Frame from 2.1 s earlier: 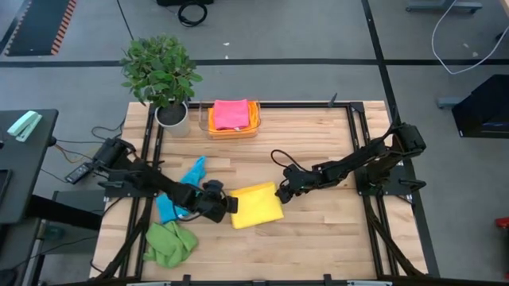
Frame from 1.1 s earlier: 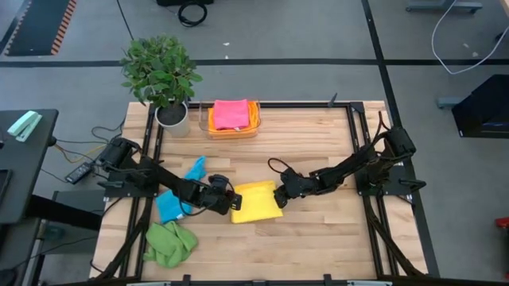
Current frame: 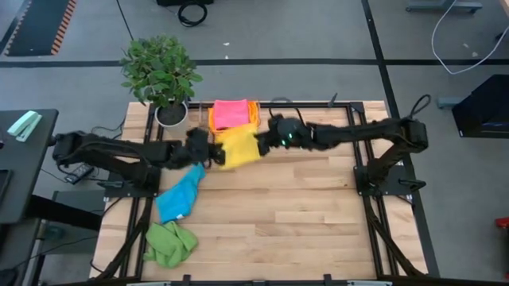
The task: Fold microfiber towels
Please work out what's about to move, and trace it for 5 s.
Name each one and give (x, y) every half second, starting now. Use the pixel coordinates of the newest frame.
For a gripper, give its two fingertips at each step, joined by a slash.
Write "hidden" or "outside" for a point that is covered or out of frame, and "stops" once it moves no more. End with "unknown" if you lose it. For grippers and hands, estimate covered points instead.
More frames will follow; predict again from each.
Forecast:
yellow microfiber towel: (239, 146) (228, 116) (231, 114) stops
blue microfiber towel: (181, 195) (181, 195) (181, 195) (181, 195) (181, 195) (181, 195) (181, 195) (219, 199) (255, 204) (262, 203) (262, 203)
robot's left gripper: (223, 145)/(223, 145) (213, 110)/(213, 110) (217, 106)/(217, 106) (213, 104)/(218, 106) (215, 124)/(220, 127) (189, 178)/(194, 184) (174, 187)/(182, 195) (212, 200)/(212, 200) (249, 198)/(249, 198) stops
robot's right gripper: (256, 136)/(256, 136) (246, 109)/(246, 109) (249, 104)/(249, 104) (248, 106)/(253, 104) (257, 111)/(265, 106) (265, 180)/(269, 172) (272, 207)/(276, 199) (279, 212)/(282, 204) (299, 204)/(300, 193) (276, 203)/(282, 193) (273, 206)/(276, 195)

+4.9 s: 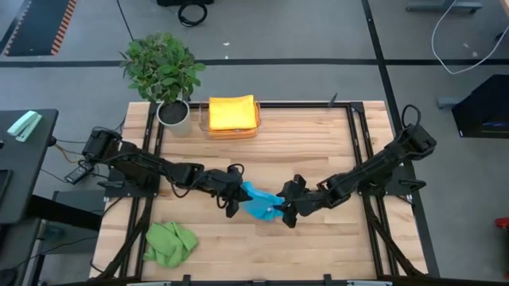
blue microfiber towel: (262, 203) (262, 203) (279, 212) (293, 220) (292, 220) (292, 216) (281, 193) (270, 180) (258, 204) (256, 210) (256, 211)
robot's left gripper: (252, 199)/(252, 199) (253, 198)/(253, 199) (248, 198)/(248, 204) (252, 192)/(250, 202) (275, 214)/(275, 221) (281, 211)/(281, 212) (263, 125)/(263, 125) (242, 203)/(242, 204) (228, 227)/(228, 232) (223, 232)/(222, 239) (238, 219)/(236, 226)
robot's right gripper: (273, 206)/(277, 195) (272, 205)/(274, 198) (284, 213)/(284, 213) (319, 228)/(319, 228) (317, 226)/(317, 226) (325, 231)/(325, 231) (327, 163)/(327, 163) (311, 227)/(311, 227) (313, 252)/(310, 245) (315, 261)/(315, 247) (309, 254)/(310, 240)

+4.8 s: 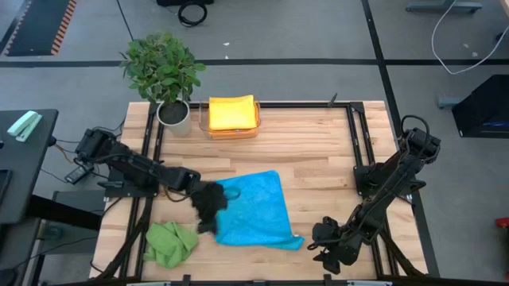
blue microfiber towel: (256, 211) (255, 211) (254, 211) (253, 212) (253, 212) (253, 210) (254, 206) (262, 202) (269, 196) (266, 152) (277, 202)
robot's left gripper: (215, 231)/(215, 237) (241, 220)/(238, 228) (240, 220)/(237, 228) (238, 223)/(237, 226) (237, 224)/(237, 225) (238, 223)/(238, 223) (248, 214)/(248, 215) (231, 207)/(231, 208) (236, 155)/(236, 156) (233, 144)/(233, 145) (241, 223)/(241, 223)
robot's right gripper: (314, 259)/(314, 245) (305, 250)/(307, 236) (305, 249)/(307, 235) (303, 240)/(308, 230) (295, 243)/(299, 233) (299, 239)/(299, 239) (303, 227)/(303, 227) (314, 204)/(314, 204) (310, 147)/(310, 147) (316, 151)/(316, 151) (304, 242)/(304, 242)

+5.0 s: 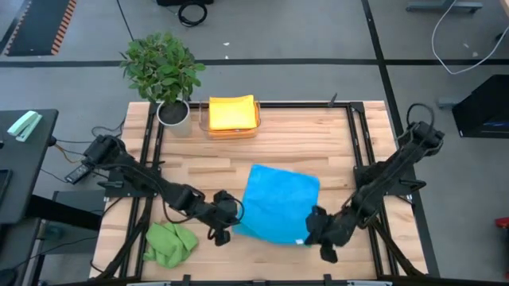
blue microfiber towel: (278, 206) (278, 207) (278, 202) (279, 197) (279, 193) stops
robot's left gripper: (240, 223)/(240, 223) (243, 210)/(243, 210) (249, 176)/(249, 176) (252, 171)/(252, 172) (254, 164)/(255, 166) (252, 157)/(256, 165) (241, 191)/(242, 198) (224, 193)/(226, 199) stops
robot's right gripper: (305, 243)/(305, 243) (311, 228)/(311, 228) (314, 192)/(314, 192) (316, 184)/(316, 184) (317, 184)/(317, 184) (317, 182)/(321, 178) (285, 183)/(289, 176) (269, 171)/(272, 165) (269, 171)/(272, 167) (264, 167)/(267, 163) (268, 171)/(270, 168)

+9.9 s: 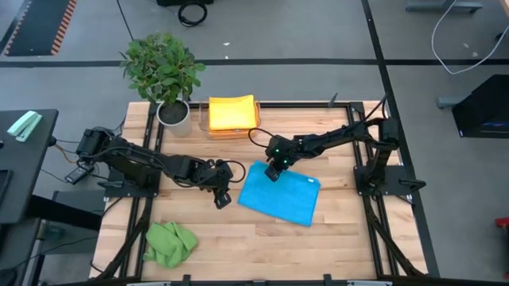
blue microfiber towel: (279, 193) (278, 188) (278, 187) (280, 183) (283, 181) (285, 179) stops
robot's left gripper: (228, 184)/(230, 189) (228, 185)/(230, 189) (228, 185)/(230, 189) (228, 184)/(230, 189) (251, 174)/(252, 177) stops
robot's right gripper: (269, 171)/(269, 171) (268, 163)/(268, 163) (273, 160)/(273, 160) (276, 156)/(276, 156) (278, 154)/(278, 154) (282, 152)/(282, 152) (285, 147)/(287, 145) (307, 169)/(313, 165) (321, 181)/(327, 178) (320, 181)/(323, 179) (322, 177)/(322, 177)

